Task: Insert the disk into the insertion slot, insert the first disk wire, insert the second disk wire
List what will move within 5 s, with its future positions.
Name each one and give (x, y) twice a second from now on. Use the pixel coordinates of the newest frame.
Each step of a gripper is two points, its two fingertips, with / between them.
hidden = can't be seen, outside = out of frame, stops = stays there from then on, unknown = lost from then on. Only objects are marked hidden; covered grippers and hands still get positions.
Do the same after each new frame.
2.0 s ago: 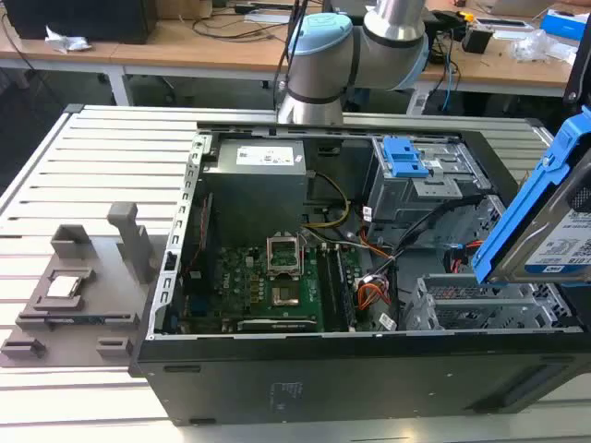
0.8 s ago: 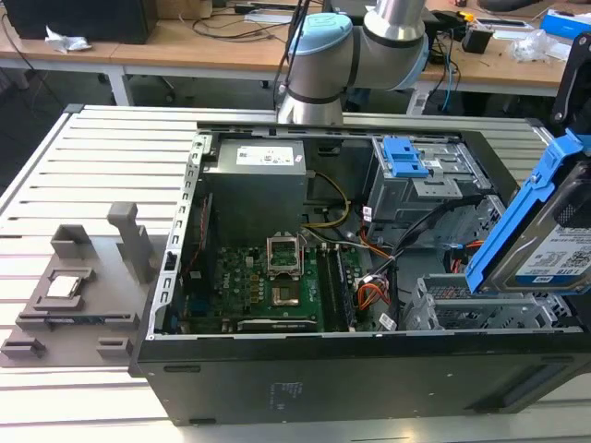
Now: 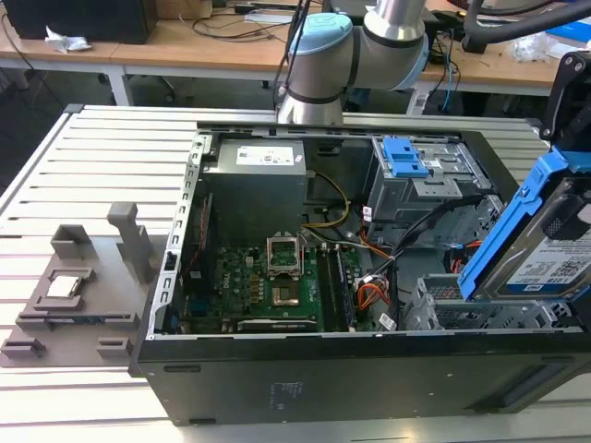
hard disk in blue caddy: (563, 233) (549, 233) (534, 234) (519, 235) (516, 237) (511, 244) (506, 253) (493, 271) (464, 313) (458, 321) (458, 321)
gripper: (541, 202)/(559, 226) (523, 202)/(540, 226) (507, 200)/(522, 223) (500, 206)/(514, 229) (496, 208)/(510, 230) (493, 214)/(506, 236) (488, 222)/(501, 244) (484, 229)/(496, 251) (483, 227)/(498, 255) (487, 238)/(491, 245) (489, 242)/(489, 243)

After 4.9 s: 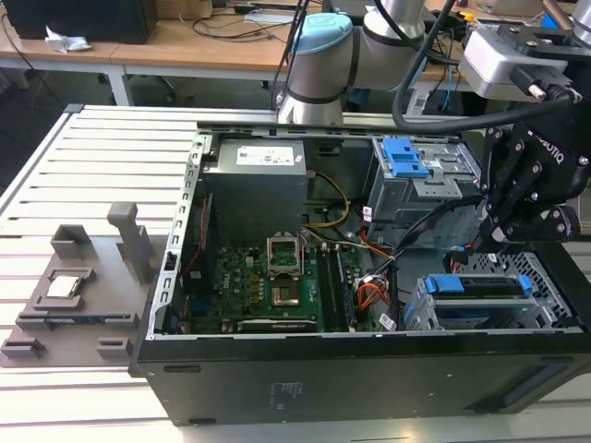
gripper: (489, 242)/(489, 243) (488, 243)/(489, 243) (494, 244)/(495, 245) (509, 247)/(509, 247) (516, 235)/(516, 235) (520, 234)/(520, 234) (515, 226)/(525, 242) (511, 228)/(525, 247) (507, 234)/(522, 252) (507, 237)/(520, 252) (511, 242)/(515, 247)

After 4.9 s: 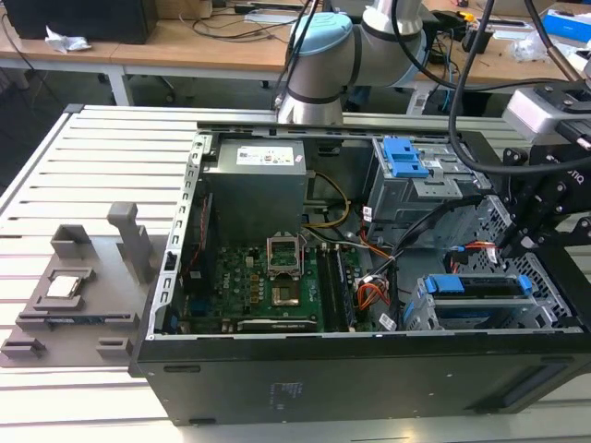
red and orange power cable: (484, 246) (481, 247) (480, 252) (480, 259) (480, 260) (480, 261) (479, 262) stops
gripper: (511, 242)/(515, 247) (509, 243)/(513, 248) (504, 256)/(508, 261) (503, 262)/(506, 267) (502, 265)/(506, 270) (501, 266)/(505, 271) (500, 267)/(503, 272) (497, 270)/(500, 276) (496, 271)/(499, 276) (498, 263)/(505, 274) (508, 252)/(511, 257)

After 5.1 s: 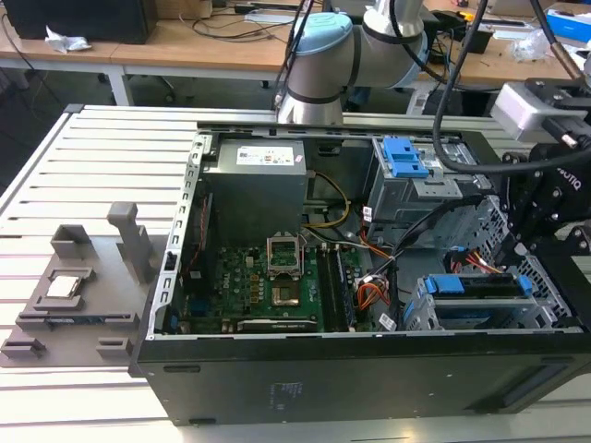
gripper: (510, 250)/(512, 253) (515, 244)/(516, 245) (516, 244)/(516, 245) (516, 244)/(516, 244) (516, 244)/(516, 244) (499, 239)/(509, 254) (460, 236)/(468, 250) (449, 242)/(457, 256) (453, 248)/(461, 261) stops

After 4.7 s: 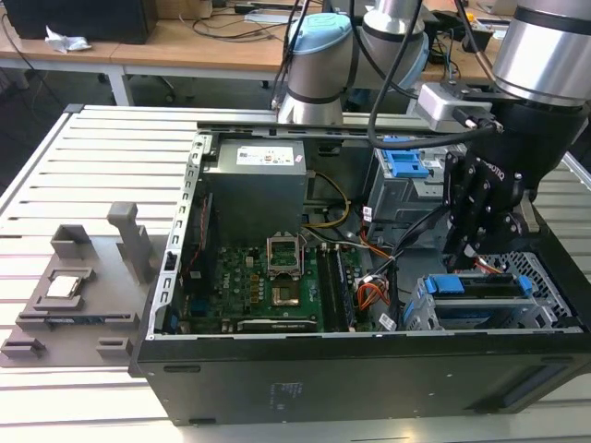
blue data cable: (456, 255) (457, 256) (458, 258) (460, 261) (466, 266) (472, 267) (477, 267) stops
gripper: (457, 249)/(466, 262) (458, 250)/(465, 261) (460, 254)/(462, 257) (465, 264)/(467, 267) (470, 266)/(472, 269) (476, 266)/(478, 270) (481, 266)/(483, 270) stops

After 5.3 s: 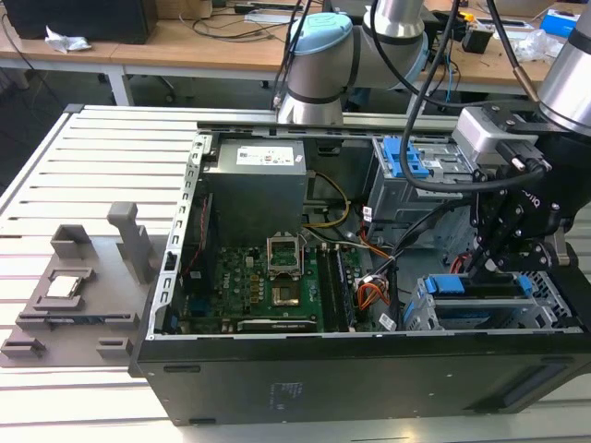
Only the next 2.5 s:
gripper: (482, 267)/(484, 270) (481, 271)/(483, 274) (480, 270)/(484, 276) (486, 256)/(492, 265) (492, 248)/(493, 249) (493, 246)/(494, 247)

